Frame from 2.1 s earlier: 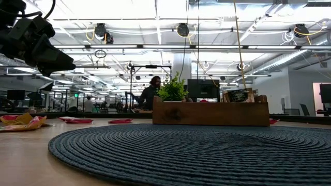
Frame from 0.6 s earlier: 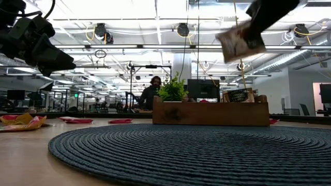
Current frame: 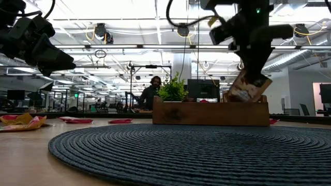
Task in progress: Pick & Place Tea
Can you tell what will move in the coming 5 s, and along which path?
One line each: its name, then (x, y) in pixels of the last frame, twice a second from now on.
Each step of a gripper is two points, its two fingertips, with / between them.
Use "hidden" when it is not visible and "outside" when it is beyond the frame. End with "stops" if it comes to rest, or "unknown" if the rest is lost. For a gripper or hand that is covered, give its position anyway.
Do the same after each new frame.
brown vanilla cinnamon tea packet: (249, 88) (248, 104) (241, 105) (240, 102) (241, 100) (241, 100) (242, 100) (242, 100) (242, 100) (230, 101) (230, 101)
wooden box: (211, 112) (215, 112) (210, 112) (211, 112) (211, 112) (211, 112) (211, 112) (211, 112) (211, 112) (201, 112) (201, 112)
round blue woven placemat: (212, 151) (212, 151) (203, 153) (200, 153) stops
brown tea packet with black label: (239, 102) (241, 103) (237, 103) (238, 102) (238, 102) (238, 102) (237, 102) (237, 102) (237, 102) (223, 100) (223, 100)
robot's right gripper: (256, 83)/(256, 83) (253, 101)/(253, 101) (245, 103)/(245, 103) (250, 98)/(244, 94) (238, 65)/(238, 63) (235, 86)/(238, 84) (242, 79)/(247, 77) (235, 95)/(239, 94) (228, 101)/(231, 104) (194, 85)/(195, 86) (186, 111)/(186, 111)

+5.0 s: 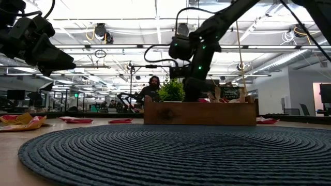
brown vanilla cinnamon tea packet: (230, 101) (236, 100) (239, 99) stops
round blue woven placemat: (199, 153) (194, 156) (192, 157) stops
brown tea packet with black label: (223, 100) (229, 98) (231, 97) (231, 97) (232, 96) stops
robot's right gripper: (186, 111)/(186, 111) (193, 109)/(193, 109) (194, 104)/(194, 104) (191, 103)/(191, 103) (203, 117)/(203, 117) (205, 95)/(205, 95) (246, 101)/(249, 100) (260, 115)/(270, 116) (252, 114)/(261, 116) (254, 116)/(265, 118) (255, 118)/(267, 119)

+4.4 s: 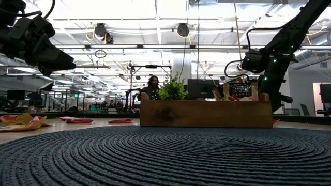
red strawberry tea packet: hidden hidden hidden hidden hidden hidden hidden hidden (215, 86) (194, 57) (199, 94)
robot's right gripper: (252, 116)/(263, 117) (256, 118)/(268, 119) (242, 112)/(253, 115) (226, 95)/(232, 92) (233, 107)/(240, 104) (239, 118)/(245, 116) (245, 120)/(249, 118) (245, 118)/(245, 118) (215, 83)/(216, 83) (194, 60)/(194, 60) (201, 95)/(201, 95)

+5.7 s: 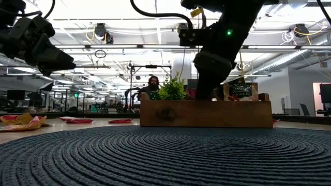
red strawberry tea packet: (199, 99) (201, 104) (202, 108) (202, 108) (202, 108) hidden hidden hidden hidden hidden hidden
robot's right gripper: (197, 101)/(201, 96) (197, 105)/(199, 100) (189, 81)/(191, 79) (193, 96)/(194, 97) (194, 104)/(194, 106) (197, 101)/(196, 105) (197, 98)/(195, 102) (199, 96)/(197, 102) (196, 95)/(195, 98) (195, 99)/(194, 101) (192, 98)/(190, 101)

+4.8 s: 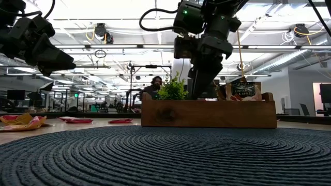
robot's left gripper: (78, 67)/(75, 62) (78, 67)/(75, 62) (78, 67)/(75, 62) (78, 67)/(75, 62) (78, 67)/(75, 62) (78, 67)/(75, 62) (78, 67)/(75, 62) (78, 67)/(75, 62) (78, 67)/(75, 62) (80, 59)/(78, 50) (84, 41)/(82, 31)
robot's right gripper: (194, 98)/(193, 100) (195, 103)/(193, 105) (192, 97)/(191, 99) (195, 103)/(194, 104) (197, 102)/(195, 104) (197, 101)/(195, 103) (202, 108)/(200, 109) (196, 107)/(196, 107) (178, 71)/(178, 71) (211, 26)/(211, 26) (235, 33)/(235, 33)

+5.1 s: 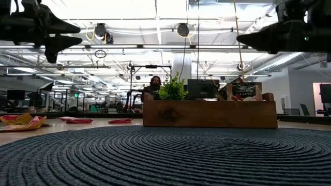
brown vanilla cinnamon tea packet: (245, 98) (245, 98) (245, 98) (245, 98) (245, 98) (245, 98) (244, 98) (240, 98) (233, 99) stops
red strawberry tea packet: hidden hidden hidden hidden hidden (202, 109) (203, 108) (202, 107) (195, 106) stops
wooden box: (210, 113) (210, 113) (210, 113) (210, 113) (210, 113) (210, 113) (209, 113) (206, 113) (199, 113) stops
brown tea packet with black label: (236, 96) (236, 96) (236, 96) (236, 96) (236, 96) (236, 96) (236, 96) (232, 96) (227, 96) stops
robot's left gripper: (84, 41)/(83, 31) (87, 39)/(85, 28) (150, 45)/(150, 45) (194, 86)/(194, 86) (196, 100)/(196, 100) (200, 99)/(200, 99) (201, 120)/(201, 120) (197, 123)/(197, 123) (189, 119)/(189, 119) (191, 110)/(192, 110) (191, 109)/(192, 110)
robot's right gripper: (236, 36)/(236, 36) (241, 60)/(241, 60) stops

